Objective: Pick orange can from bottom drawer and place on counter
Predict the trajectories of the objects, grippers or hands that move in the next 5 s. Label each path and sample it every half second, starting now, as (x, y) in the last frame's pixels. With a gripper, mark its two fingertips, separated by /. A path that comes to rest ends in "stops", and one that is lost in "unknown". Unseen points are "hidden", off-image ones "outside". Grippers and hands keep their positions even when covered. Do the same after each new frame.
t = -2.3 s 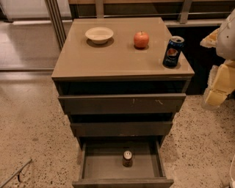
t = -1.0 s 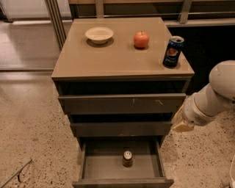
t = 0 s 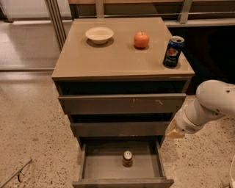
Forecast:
robot gripper: (167, 136)/(166, 132) (162, 142)/(161, 139) (156, 149)/(155, 146) (151, 151)/(150, 148) (149, 155)/(148, 152) (148, 159)/(147, 156) (145, 161)/(145, 159) (143, 163)/(143, 160) (142, 163)/(142, 161) (141, 164)/(141, 161) (139, 168)/(140, 155)

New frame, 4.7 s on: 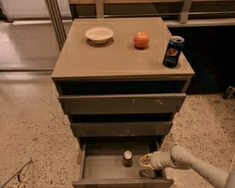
orange can: (127, 159) (127, 159) (127, 159) (127, 159) (127, 159) (127, 159) (127, 159) (129, 157) (129, 152) (130, 148) (129, 146)
robot gripper: (140, 164)/(140, 160) (139, 171)/(139, 152) (136, 172)/(136, 149) (131, 170)/(132, 147) (127, 168)/(127, 146) (126, 164)/(127, 150) (126, 163)/(126, 151) (127, 161)/(127, 149) (127, 156)/(128, 143) (127, 151)/(128, 138) (126, 150)/(128, 136)

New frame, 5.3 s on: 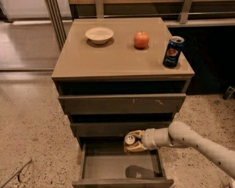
orange can: (129, 145) (123, 137) (118, 127) (115, 120) (116, 113) (118, 95) (119, 84) (119, 70) (120, 55) (121, 47) (122, 50)
robot gripper: (126, 149)/(128, 135) (119, 140)/(122, 125) (113, 131)/(117, 114) (110, 124)/(113, 106) (109, 117)/(113, 99) (111, 98)/(116, 80) (112, 87)/(117, 69) (113, 72)/(118, 55) (114, 57)/(119, 41) (115, 47)/(120, 34) (115, 49)/(121, 38)

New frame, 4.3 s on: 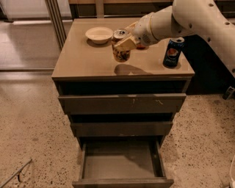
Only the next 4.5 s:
orange can: (121, 46) (121, 49) (121, 53) (120, 54) stops
robot gripper: (115, 47)/(120, 32) (115, 49)/(121, 37) (115, 52)/(121, 41) (114, 53)/(120, 42) (114, 57)/(123, 41) (114, 61)/(126, 40) (113, 65)/(130, 38) (115, 63)/(134, 32) (122, 55)/(144, 15) (127, 49)/(151, 3)

